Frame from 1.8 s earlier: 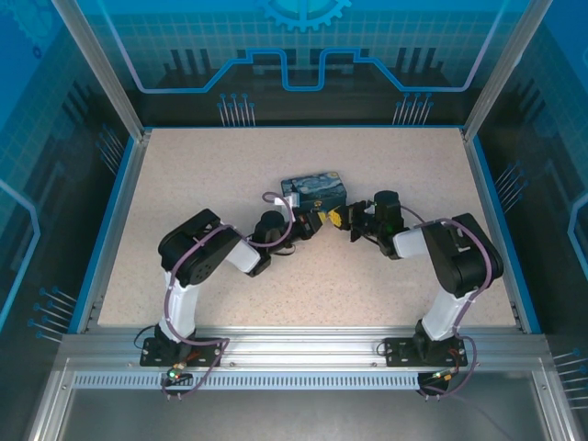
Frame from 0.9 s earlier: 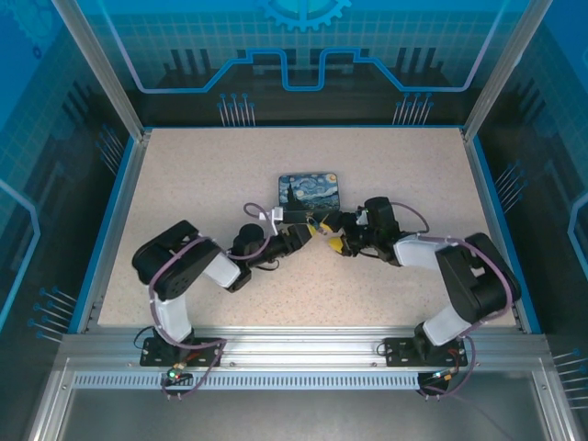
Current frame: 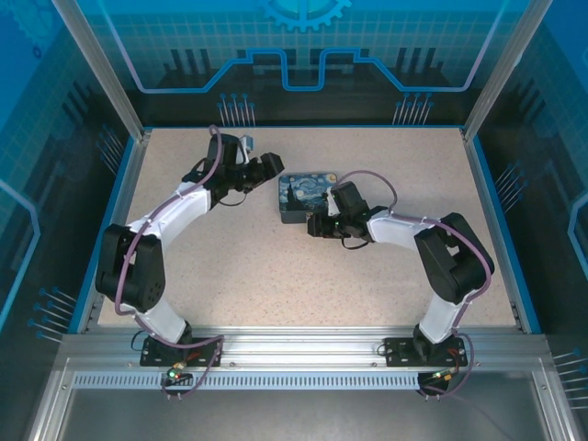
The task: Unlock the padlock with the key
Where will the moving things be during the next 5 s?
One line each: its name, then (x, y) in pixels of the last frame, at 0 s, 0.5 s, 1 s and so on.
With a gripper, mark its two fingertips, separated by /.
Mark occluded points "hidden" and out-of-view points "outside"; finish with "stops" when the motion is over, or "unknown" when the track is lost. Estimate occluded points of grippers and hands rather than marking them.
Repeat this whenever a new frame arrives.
Starry Night tin box: (309, 198) (309, 198) (309, 198) (309, 196) (311, 194) (313, 193) (316, 191) (318, 191) (322, 192) stops
small blue padlock with keys: (316, 225) (316, 225) (316, 225) (317, 224) (318, 223) (318, 221) (318, 219) (319, 219) (324, 219) stops
robot's left gripper: (264, 178)/(282, 167) (262, 182)/(280, 171) (265, 179)/(282, 168) (266, 176)/(283, 165) (264, 184)/(286, 180) (267, 197)/(291, 195) (268, 204)/(291, 202) (273, 183)/(298, 180) (273, 192)/(297, 192) (282, 195)/(299, 194) (283, 196)/(299, 194)
robot's right gripper: (310, 228)/(321, 229) (312, 229)/(324, 227) (313, 229)/(320, 228) (315, 228)/(317, 228) (315, 229)/(316, 229) (315, 227)/(316, 228) (314, 222)/(315, 222) (316, 225)/(317, 225) (323, 225)/(324, 225) (318, 225)/(319, 225) (316, 221)/(317, 222)

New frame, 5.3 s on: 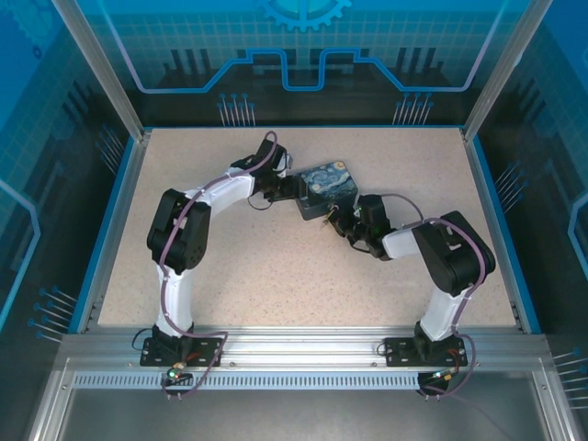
small blue padlock with keys: (331, 214) (339, 211) (341, 207) (343, 206) (343, 207) (348, 202) (355, 203) (363, 206) stops
robot's left gripper: (286, 197)/(302, 195) (290, 199)/(304, 197) (293, 200)/(307, 198) (294, 200)/(308, 198) (295, 200)/(308, 198) (297, 199)/(310, 197) (296, 200)/(310, 197) (276, 210)/(303, 205) (220, 185)/(251, 180) (179, 208)/(211, 203) (194, 212)/(224, 212)
robot's right gripper: (329, 218)/(329, 218) (338, 215)/(338, 216) (340, 212)/(340, 213) (341, 212)/(341, 212) (341, 210)/(341, 210) (345, 204)/(345, 204) (349, 199)/(349, 200) (370, 194)/(381, 217) (396, 187)/(425, 203) (404, 207)/(436, 213) (387, 206)/(419, 205)

